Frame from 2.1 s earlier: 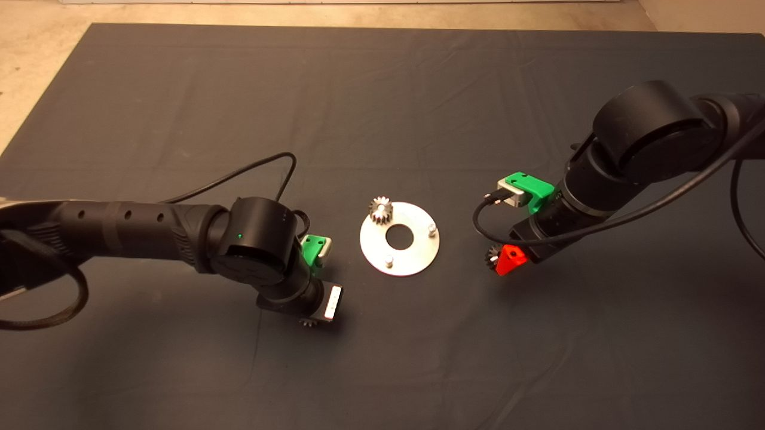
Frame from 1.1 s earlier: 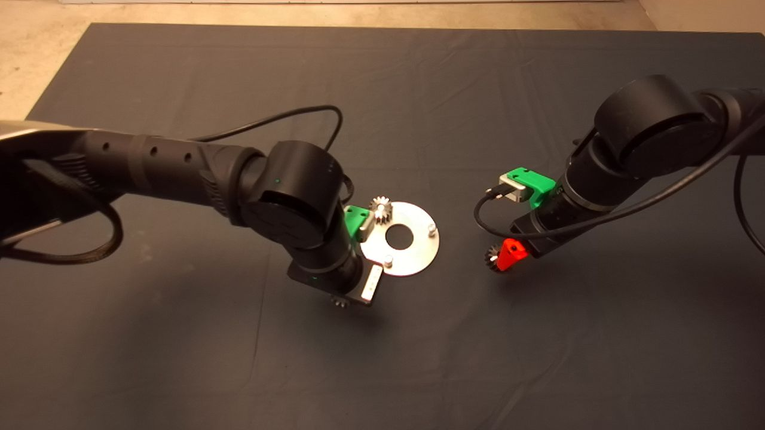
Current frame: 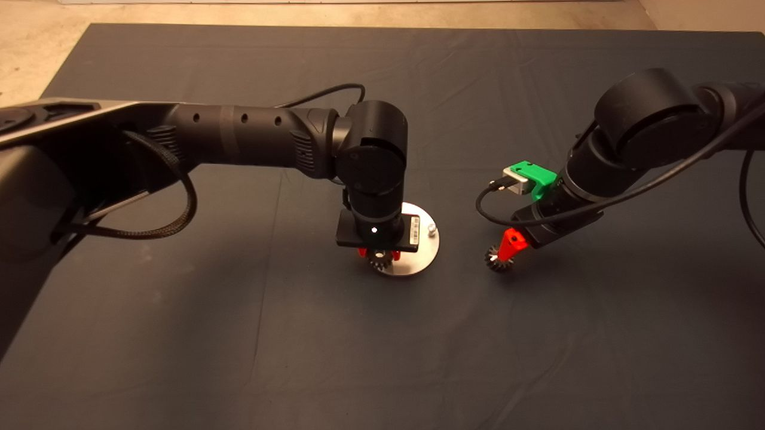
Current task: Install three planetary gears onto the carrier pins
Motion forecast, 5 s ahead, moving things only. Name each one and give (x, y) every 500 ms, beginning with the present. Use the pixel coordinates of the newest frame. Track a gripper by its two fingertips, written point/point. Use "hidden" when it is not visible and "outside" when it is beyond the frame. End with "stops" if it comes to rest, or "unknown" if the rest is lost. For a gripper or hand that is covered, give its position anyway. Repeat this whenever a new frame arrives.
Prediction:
robot's left gripper: (374, 258)/(392, 258) (376, 255)/(394, 255) (376, 255)/(394, 255) (376, 254)/(394, 254) (375, 253)/(393, 253) (379, 254)/(397, 254) (392, 258)/(410, 259) (384, 255)/(402, 256) stops

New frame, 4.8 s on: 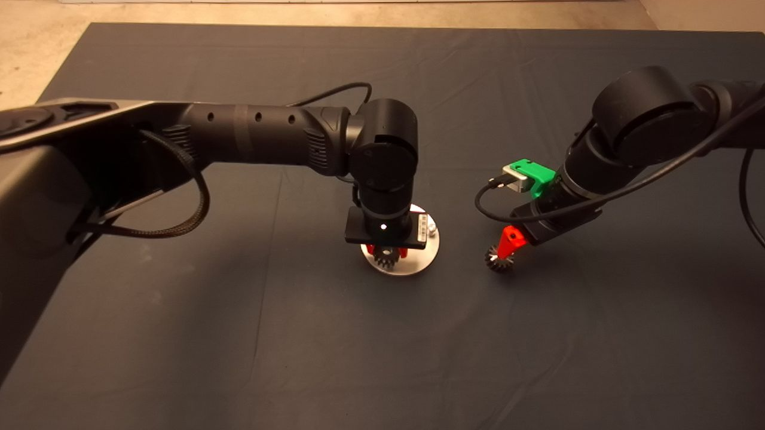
robot's left gripper: (381, 255)/(399, 255) (382, 259)/(400, 260) (382, 259)/(400, 260) (382, 258)/(400, 259) (382, 259)/(400, 260) (383, 260)/(400, 261) (382, 260)/(401, 261) (381, 261)/(404, 263) (353, 280)/(385, 285) (282, 332)/(321, 338) (215, 386)/(259, 390)
robot's right gripper: (505, 253)/(551, 233) (505, 253)/(551, 233) (505, 253)/(551, 233) (505, 253)/(551, 233) (505, 253)/(551, 234) (505, 253)/(551, 234) (505, 253)/(551, 234) (505, 254)/(551, 234) (503, 254)/(549, 234) (498, 257)/(543, 235) (495, 267)/(538, 246)

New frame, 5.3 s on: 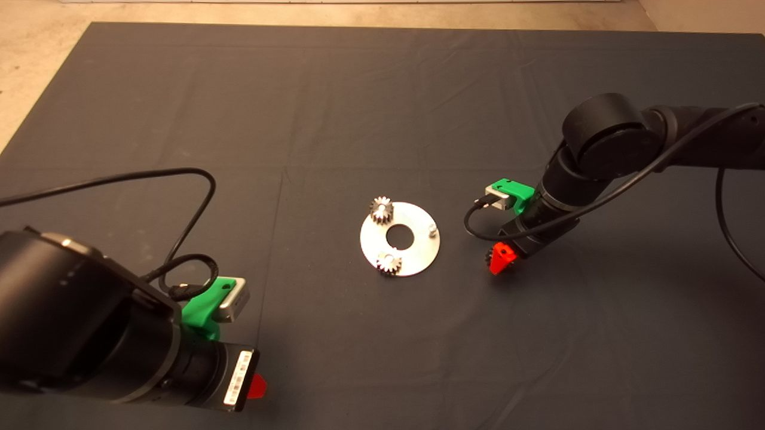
robot's left gripper: (211, 389)/(255, 392) (210, 390)/(255, 393) (195, 388)/(239, 393) (167, 402)/(213, 406) (164, 405)/(209, 411) (155, 408)/(200, 415) (110, 417)/(157, 423) outside outside outside outside
robot's right gripper: (498, 269)/(537, 244) (495, 273)/(526, 241) (497, 279)/(522, 242) (497, 274)/(519, 236) (495, 273)/(514, 237) (496, 272)/(513, 239) (497, 266)/(512, 238) (497, 268)/(511, 242) (497, 271)/(510, 247) (497, 274)/(509, 252) (498, 272)/(508, 254)

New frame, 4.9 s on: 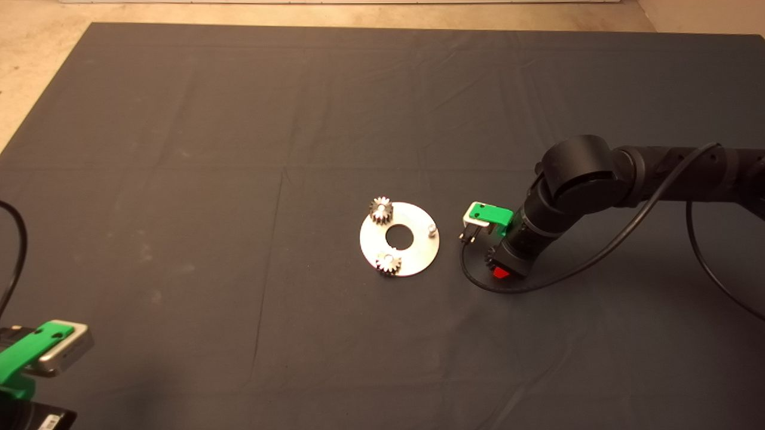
small metal gear: (500, 259) (499, 260) (498, 260) (492, 254) (473, 246) (450, 240) (437, 228) (432, 221) stops
robot's right gripper: (498, 271)/(508, 254) (497, 271)/(506, 255) (496, 271)/(504, 256) (493, 269)/(501, 255) (471, 257)/(479, 240) (448, 247)/(456, 232) (442, 235)/(452, 220) (435, 228)/(445, 214) stops

